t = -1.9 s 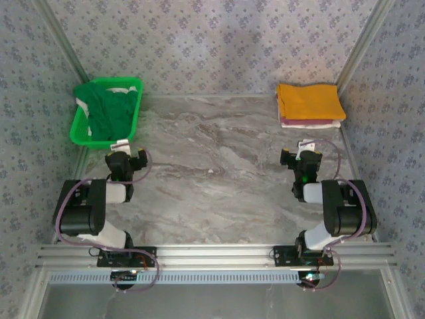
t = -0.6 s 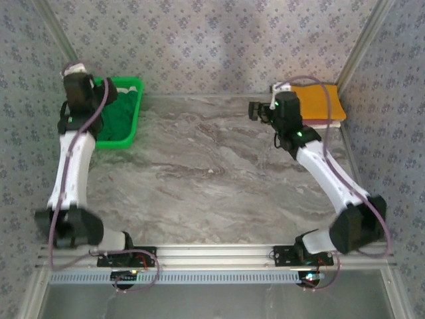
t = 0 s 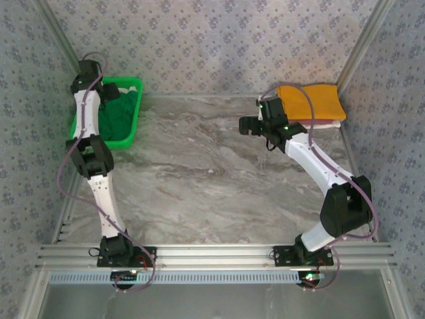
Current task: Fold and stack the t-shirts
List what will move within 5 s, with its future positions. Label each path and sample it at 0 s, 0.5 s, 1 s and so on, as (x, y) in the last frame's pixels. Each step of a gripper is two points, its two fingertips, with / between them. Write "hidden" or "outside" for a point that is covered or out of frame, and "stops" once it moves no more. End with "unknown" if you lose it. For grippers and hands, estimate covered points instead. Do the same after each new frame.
green t-shirt: (109, 110) (109, 110) (108, 90) (139, 72) (180, 125) (205, 166) (205, 166) (204, 165) (207, 164) (211, 165) (212, 164)
robot's left gripper: (96, 102)/(113, 94) (111, 113)/(112, 112) (97, 81)/(97, 81) (114, 45)/(115, 45) (175, 118)/(187, 116) (172, 166)/(184, 164) (172, 188)/(181, 186) (168, 173)/(168, 173) (164, 168)/(174, 166) (169, 176)/(176, 174) (176, 161)/(176, 161)
robot's right gripper: (244, 123)/(268, 123) (245, 124)/(269, 124) (245, 125)/(269, 124) (245, 118)/(270, 119) (253, 116)/(277, 119) (246, 156)/(267, 158) (246, 181)/(263, 182) (250, 173)/(250, 173) (256, 161)/(257, 161) (272, 164)/(272, 165) (269, 162)/(270, 162)

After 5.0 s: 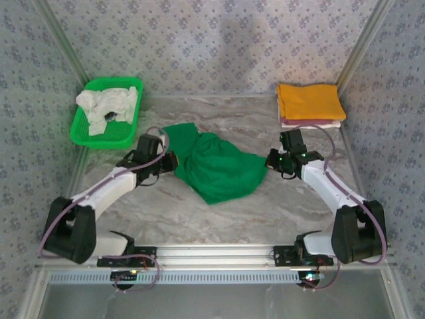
green t-shirt: (212, 164) (210, 156) (207, 148) (212, 166) stops
robot's left gripper: (176, 161)/(176, 161) (161, 130)/(161, 130) (146, 108)/(146, 108) (156, 135)/(163, 133) (194, 147)/(204, 149) (156, 179)/(168, 177) (152, 187)/(156, 185) (135, 175)/(135, 175) stops
robot's right gripper: (269, 162)/(270, 162) (273, 140)/(273, 140) (303, 120)/(303, 120) (275, 121)/(284, 126) (258, 150)/(271, 155) (238, 203)/(252, 203) (243, 213)/(249, 213) (263, 180)/(264, 181) (248, 195)/(257, 197) (244, 208)/(250, 209) (259, 188)/(259, 188)

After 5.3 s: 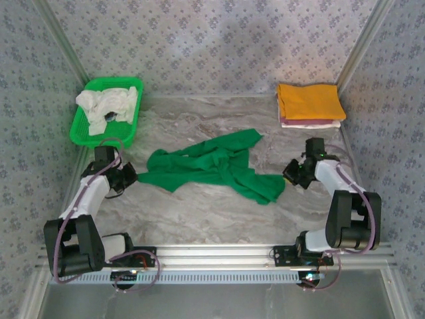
green t-shirt: (215, 168) (215, 168) (216, 166) (217, 163) (218, 162) (218, 163) (218, 163) (220, 163) stops
robot's left gripper: (134, 178)/(134, 178) (135, 175)/(135, 175) (136, 176)/(136, 176) (135, 172)/(135, 172) (120, 120)/(120, 120) (131, 145)/(131, 145) (139, 165)/(139, 165) (140, 166)/(140, 166) (138, 156)/(138, 156) (141, 161)/(141, 161) (141, 166)/(141, 166)
robot's right gripper: (285, 178)/(285, 178) (284, 162)/(292, 169) (262, 198)/(276, 203) (266, 181)/(267, 181) (297, 128)/(298, 128) (289, 143)/(299, 149) (255, 185)/(267, 190) (258, 174)/(258, 174) (267, 127)/(277, 131) (268, 173)/(283, 178) (262, 180)/(273, 184)

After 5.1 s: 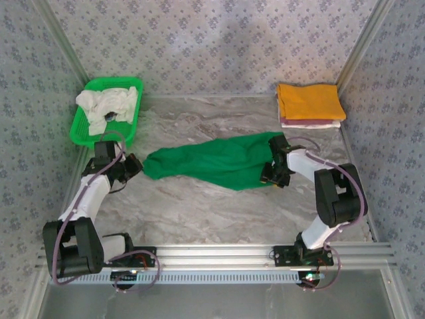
green t-shirt: (222, 160) (217, 159) (186, 170) (203, 183) (204, 174) (205, 168) (205, 168) (206, 169) (208, 170) stops
robot's left gripper: (141, 166)/(141, 166) (132, 158)/(132, 158) (82, 130)/(82, 130) (90, 81)/(90, 81) (147, 89)/(159, 87) (154, 111)/(167, 109) (165, 137)/(176, 135) (185, 138)/(195, 137) (165, 124)/(176, 121) (165, 121)/(176, 116) (167, 123)/(174, 120)
robot's right gripper: (264, 181)/(273, 184) (269, 168)/(270, 168) (288, 146)/(289, 146) (287, 117)/(287, 117) (267, 96)/(277, 104) (253, 118)/(260, 120) (249, 129)/(255, 131) (265, 143)/(269, 146) (271, 140)/(275, 143) (271, 137)/(276, 140) (271, 136)/(276, 139)

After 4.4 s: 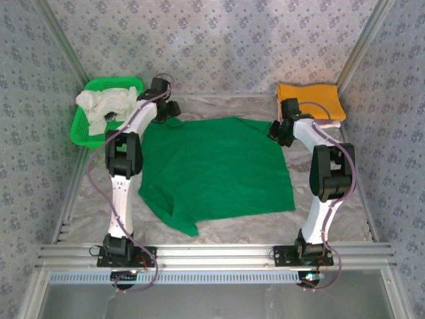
green t-shirt: (209, 171) (209, 171) (209, 171) (210, 170) (211, 169) (211, 169) (211, 168) (211, 168) (211, 167) (212, 166) (213, 158)
robot's left gripper: (164, 116)/(175, 112) (167, 122)/(174, 119) (172, 121)/(172, 121) (180, 104)/(180, 104) (182, 82)/(194, 80) (171, 109)/(186, 106) (157, 162)/(169, 159) (152, 166)/(163, 163) (147, 160)/(159, 156) (155, 154)/(165, 150) (160, 135)/(170, 132)
robot's right gripper: (271, 137)/(276, 140) (271, 136)/(276, 140) (271, 134)/(276, 137) (270, 132)/(276, 135) (264, 127)/(271, 132) (262, 124)/(270, 130) (259, 125)/(265, 130) (261, 120)/(261, 120) (269, 106)/(276, 112) (256, 136)/(257, 136) (267, 131)/(267, 131)

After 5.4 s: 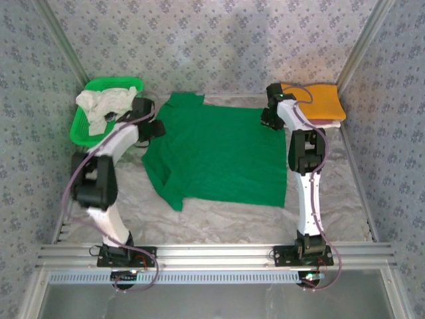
green t-shirt: (214, 153) (214, 153) (220, 150) (225, 147) (226, 146) (223, 148) (217, 151) (212, 154) stops
robot's left gripper: (149, 135)/(160, 130) (148, 189)/(160, 182) (164, 179)/(164, 179) (208, 149)/(216, 149) (181, 161)/(189, 159) (191, 171)/(191, 171) (164, 192)/(164, 192) (150, 188)/(158, 184) (165, 150)/(168, 149) (152, 157)/(153, 157) (149, 163)/(151, 162)
robot's right gripper: (267, 125)/(272, 127) (245, 138)/(256, 140) (247, 148)/(258, 150) (251, 146)/(262, 149) (256, 148)/(267, 151) (256, 147)/(267, 150) (258, 149)/(269, 152) (261, 153)/(272, 156) (266, 154)/(272, 156) (270, 150)/(276, 153) (272, 144)/(279, 148)

